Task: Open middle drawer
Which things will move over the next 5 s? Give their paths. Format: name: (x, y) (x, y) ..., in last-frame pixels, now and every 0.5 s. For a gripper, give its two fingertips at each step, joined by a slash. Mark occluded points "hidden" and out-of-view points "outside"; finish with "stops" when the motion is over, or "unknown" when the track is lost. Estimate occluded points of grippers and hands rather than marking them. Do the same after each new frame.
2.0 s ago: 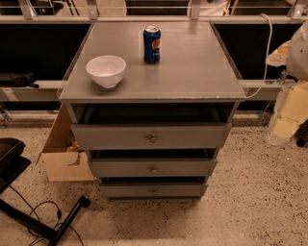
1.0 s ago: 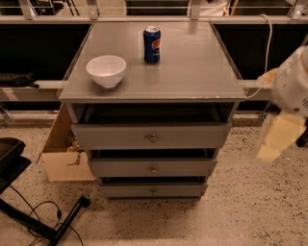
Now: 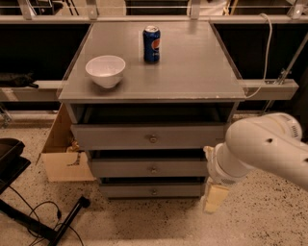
robot gripper: (205, 149)/(208, 212) (197, 157)/(199, 212) (194, 162)/(196, 211) (193, 161)/(194, 211) (191, 160)/(192, 210) (189, 159)/(189, 208) (185, 155)/(185, 201) (183, 154)/(183, 197) (181, 154)/(180, 193) (180, 158)/(179, 187) (181, 168)/(181, 179)

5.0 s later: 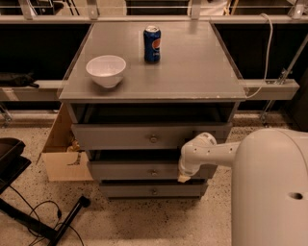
gray drawer with round knob: (153, 166) (153, 172) (153, 176) (153, 177) (154, 178) (154, 180) stops
robot gripper: (181, 168)/(181, 179) (186, 177)/(186, 185) (188, 183)/(188, 193) (189, 185)/(189, 195) (191, 188)/(191, 197) (192, 191)/(192, 199) (192, 192)/(192, 200) (192, 192)/(192, 200) (192, 186)/(192, 210) (192, 182)/(193, 219) (193, 188)/(193, 226)

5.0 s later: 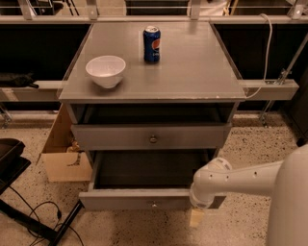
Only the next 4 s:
gray drawer with round knob: (153, 181) (153, 184) (153, 188) stops
robot gripper: (193, 188)/(193, 226) (193, 200)/(193, 217) (193, 209)/(193, 216) (193, 209)/(193, 217) (193, 209)/(193, 217) (193, 209)/(193, 217) (193, 210)/(193, 218) (193, 208)/(193, 218) (193, 207)/(193, 221)

